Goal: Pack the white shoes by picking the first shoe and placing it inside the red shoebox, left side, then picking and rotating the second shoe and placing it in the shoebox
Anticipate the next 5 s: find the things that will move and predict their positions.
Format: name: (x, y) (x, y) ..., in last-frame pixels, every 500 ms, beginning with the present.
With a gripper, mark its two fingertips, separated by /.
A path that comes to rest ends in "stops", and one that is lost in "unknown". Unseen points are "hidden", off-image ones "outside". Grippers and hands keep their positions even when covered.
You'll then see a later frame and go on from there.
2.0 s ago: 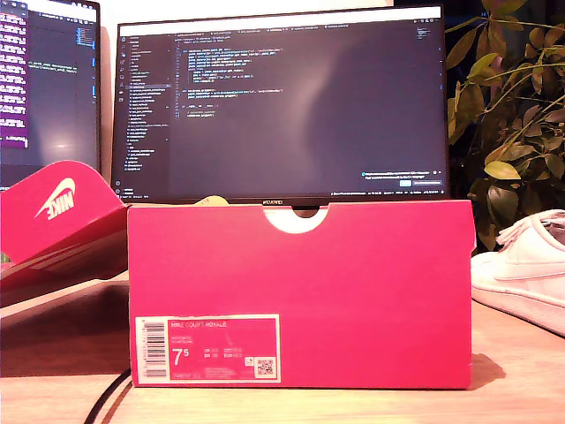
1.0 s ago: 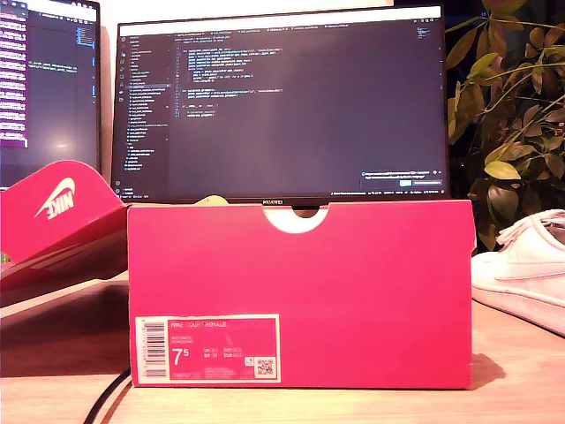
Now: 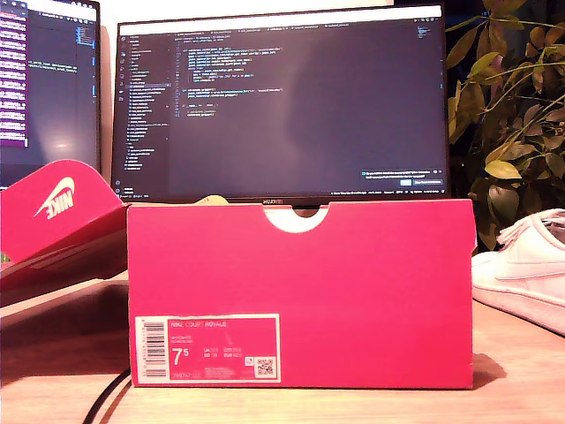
white sneaker: (531, 274) (531, 274) (531, 274) (531, 274) (531, 274) (531, 274) (531, 274) (531, 274) (532, 272) (530, 249) (519, 188)
left gripper: outside outside (72, 264)/(80, 255) (113, 311)/(122, 301) (119, 301)/(127, 292) (129, 299)/(135, 290) stops
right gripper: outside outside outside outside (555, 248)/(541, 241) (550, 251)/(557, 242) (548, 274)/(563, 259) (546, 290)/(560, 272) (550, 287)/(559, 271) (541, 257)/(550, 245) (499, 192)/(513, 184)

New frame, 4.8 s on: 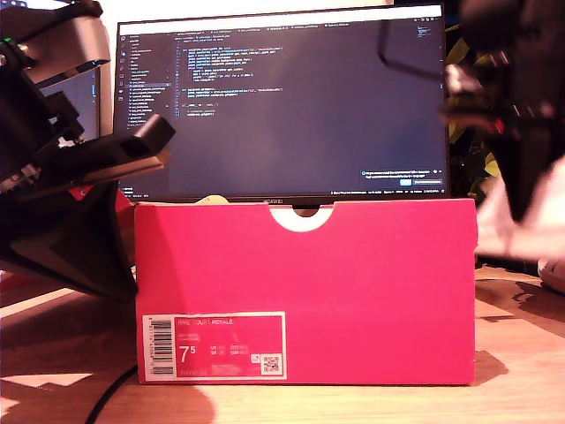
white sneaker: (526, 217) (509, 143) (439, 118) (377, 108) (323, 140) (289, 187) (276, 223) (268, 248) (259, 273) (258, 281) (258, 281)
left gripper: (131, 300)/(137, 291) (130, 302)/(137, 292) (130, 302)/(137, 292) (130, 302)/(137, 292) (130, 302)/(137, 292) (132, 300)/(139, 290) (137, 296)/(143, 287) (141, 291)/(147, 282) stops
right gripper: (517, 221)/(531, 212) (471, 148)/(487, 143) (395, 124)/(418, 119) (327, 114)/(356, 110) (274, 137)/(305, 140) (243, 177)/(274, 183) (232, 202)/(263, 208) (226, 214)/(256, 218) (220, 226)/(249, 228) (213, 205)/(252, 203) (265, 175)/(298, 177)

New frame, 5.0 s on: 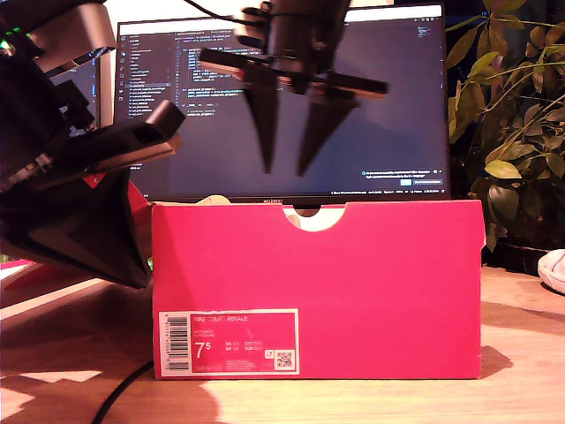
right gripper: (267, 174)/(300, 176) (389, 165)/(419, 162) (424, 169)/(458, 164) (448, 119)/(482, 113) (468, 122)/(512, 121) (465, 127)/(523, 126) (466, 127)/(524, 126) (507, 116)/(547, 117) (539, 108)/(563, 110) outside outside

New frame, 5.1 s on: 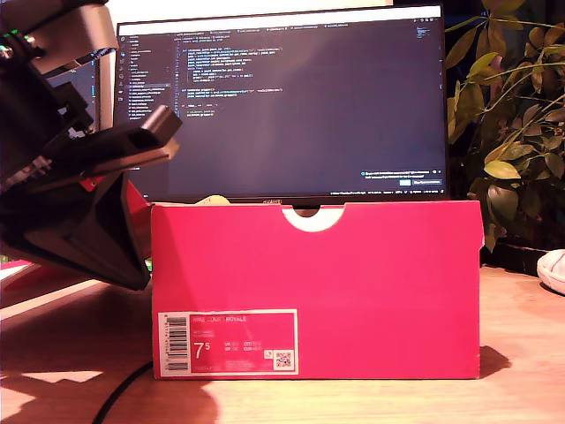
white sneaker: (555, 271) (555, 271) (555, 271) (555, 271) (554, 271) (553, 270) (553, 270) (553, 270) hidden hidden (552, 235)

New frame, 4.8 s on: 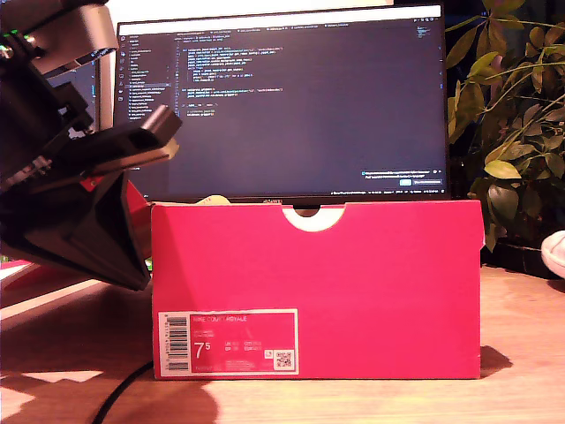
white sneaker: (557, 254) (544, 208) (531, 163) (514, 122) (481, 102) (448, 81) (431, 128) (389, 160) (354, 173) (355, 203) (355, 231)
right gripper: outside outside outside outside outside outside (453, 49)/(448, 43) (394, 85)/(389, 78) (355, 103)/(351, 95) (350, 139)/(344, 131) (343, 169)/(337, 162)

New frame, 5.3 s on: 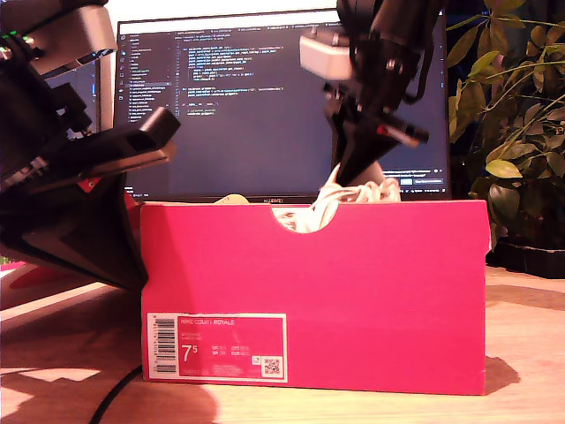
white sneaker: (355, 246) (356, 257) (357, 268) (358, 276) stops
left gripper: (139, 291)/(147, 281) (139, 286)/(147, 276) (139, 281)/(147, 272) (128, 259)/(135, 250) (90, 203)/(97, 193) (49, 158)/(57, 148) (28, 124)/(35, 114) (35, 68)/(41, 59) (35, 52)/(40, 43) (34, 64)/(39, 55) (45, 74)/(50, 65)
right gripper: (340, 185)/(334, 178) (341, 185)/(334, 178) (341, 185)/(335, 178) (346, 175)/(340, 169) (360, 143)/(354, 138) (377, 120)/(371, 116) (378, 117)/(372, 113) (353, 108)/(347, 104) (341, 104)/(335, 99) (397, 104)/(391, 100) (478, 98)/(472, 94)

